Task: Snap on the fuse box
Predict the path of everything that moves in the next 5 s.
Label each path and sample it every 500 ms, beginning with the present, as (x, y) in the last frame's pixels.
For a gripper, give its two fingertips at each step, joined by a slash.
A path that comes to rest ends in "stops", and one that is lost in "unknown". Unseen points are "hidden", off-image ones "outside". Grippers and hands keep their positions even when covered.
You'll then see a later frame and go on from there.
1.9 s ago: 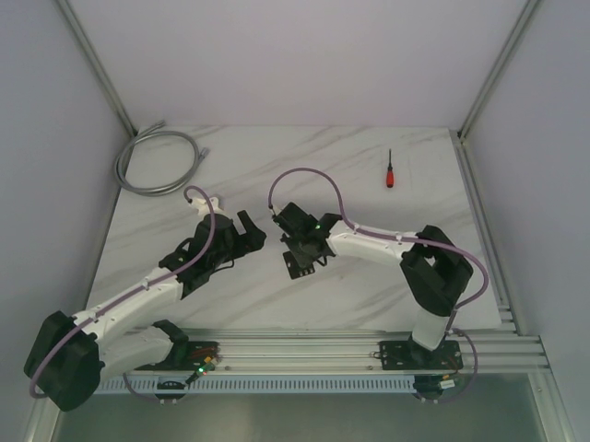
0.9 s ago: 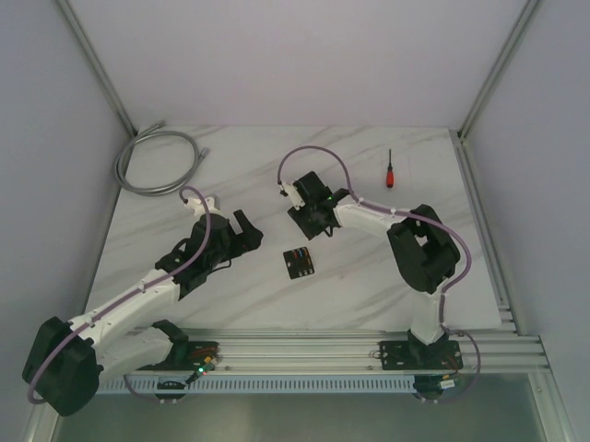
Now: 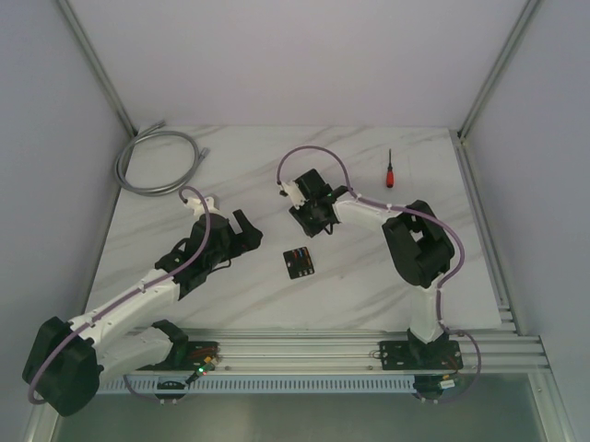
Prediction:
small yellow fuse: hidden hidden hidden hidden hidden (289, 217) (295, 223) (304, 234) (306, 240) stops
robot's left gripper: (234, 242)/(260, 232) (243, 241)/(268, 233) (267, 234)/(284, 231) (292, 225)/(303, 226) (296, 223)/(297, 223) (294, 221)/(294, 221) (295, 226)/(295, 226) (305, 238)/(305, 238) (306, 242)/(306, 242) stops
robot's right gripper: (308, 233)/(312, 229) (313, 235)/(317, 232) (309, 217)/(314, 216) (297, 216)/(303, 216) (293, 217)/(299, 216) (290, 216)/(302, 215) (302, 216)/(310, 207) (302, 236)/(305, 226) (306, 237)/(307, 231) (306, 239)/(306, 236) (306, 239)/(306, 238)

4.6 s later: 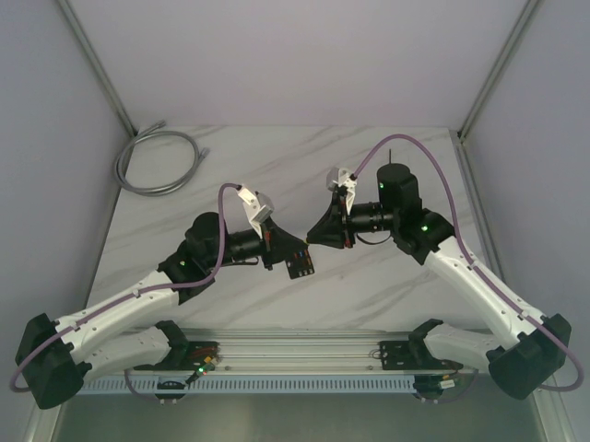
robot's left gripper: (307, 244)/(307, 244) (307, 244)/(307, 244) (286, 246)/(292, 249) (282, 274)/(286, 274) (295, 273)/(296, 273) (295, 271)/(296, 271) (279, 263)/(287, 260) (258, 263)/(275, 255) stops
robot's right gripper: (306, 240)/(306, 236) (306, 239)/(306, 238) (315, 233)/(315, 232) (317, 238)/(318, 237) (311, 240)/(312, 239) (308, 258)/(309, 257) (303, 261)/(304, 260) (299, 255)/(300, 254) (301, 256)/(302, 255) (301, 256)/(302, 255) (304, 260)/(305, 259)

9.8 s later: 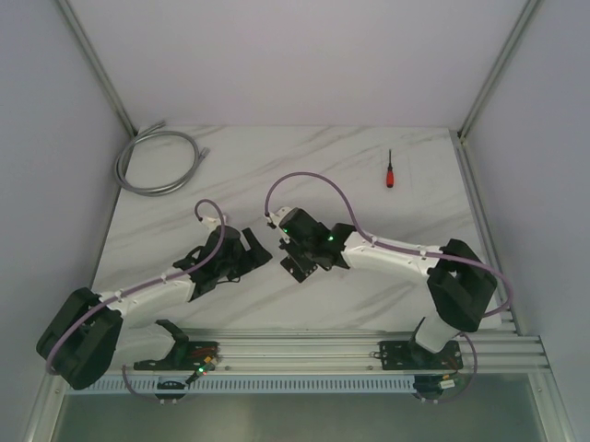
robot's left gripper: (249, 266)/(270, 255) (240, 265)/(261, 253) (239, 266)/(261, 253) (238, 266)/(261, 252) (237, 265)/(259, 251) (234, 265)/(257, 251) (229, 265)/(253, 251) (205, 257)/(231, 242) (181, 260)/(209, 244) (187, 263)/(215, 250) (201, 260)/(223, 252)
robot's right gripper: (299, 261)/(299, 260) (301, 262)/(302, 261) (300, 264)/(301, 263) (300, 264)/(300, 264) (300, 266)/(300, 266) (301, 266)/(301, 266) (300, 259)/(304, 257) (330, 260)/(334, 258) (318, 266)/(322, 264) (313, 270)/(320, 267) (316, 268)/(327, 263)

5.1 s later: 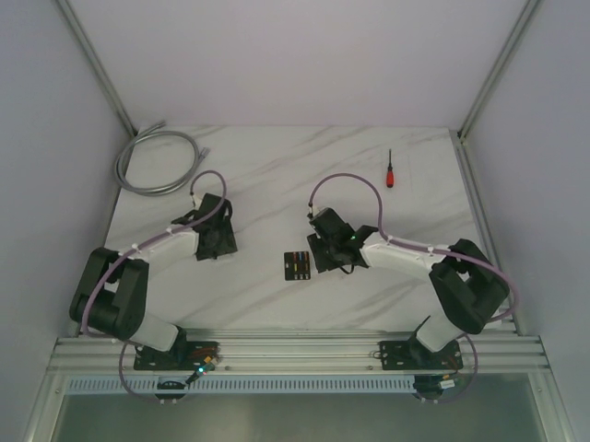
clear plastic fuse box cover: (218, 252) (244, 245) (257, 247) hidden hidden hidden hidden hidden hidden (297, 263) (297, 263)
robot's left gripper: (211, 255)/(231, 250) (240, 248)/(261, 246) (252, 249)/(273, 247) (270, 242)/(290, 249) (291, 242)/(301, 262) (296, 248)/(297, 270) (299, 250)/(299, 272) (298, 253)/(297, 274) (297, 248)/(296, 274) (297, 226)/(305, 252) (281, 249)/(293, 256)
robot's right gripper: (318, 266)/(329, 262) (319, 263)/(331, 260) (308, 264)/(320, 261) (325, 245)/(339, 242) (343, 243)/(360, 241) (349, 239)/(380, 239) (356, 238)/(387, 240) (355, 239)/(386, 241) (350, 244)/(381, 245) (333, 251)/(361, 249) (310, 257)/(328, 256)

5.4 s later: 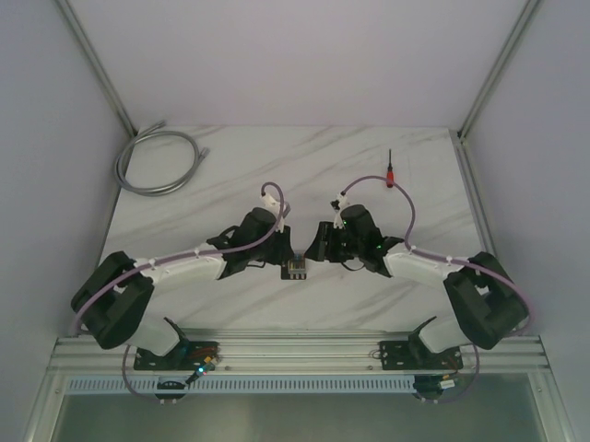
robot's left gripper: (285, 252)/(293, 254) (287, 250)/(294, 251) (291, 252)/(298, 253) (283, 268)/(292, 268) (283, 262)/(295, 261) (287, 262)/(295, 262) (289, 263)/(295, 263) (288, 261)/(296, 261) (283, 250)/(290, 249) (287, 251)/(292, 250) (288, 251)/(291, 250)
robot's right gripper: (305, 255)/(317, 255) (304, 258)/(312, 258) (303, 257)/(308, 257) (300, 252)/(305, 252) (300, 248)/(309, 247) (302, 261)/(307, 261) (301, 263)/(305, 263) (304, 261)/(310, 261) (301, 254)/(308, 254) stops

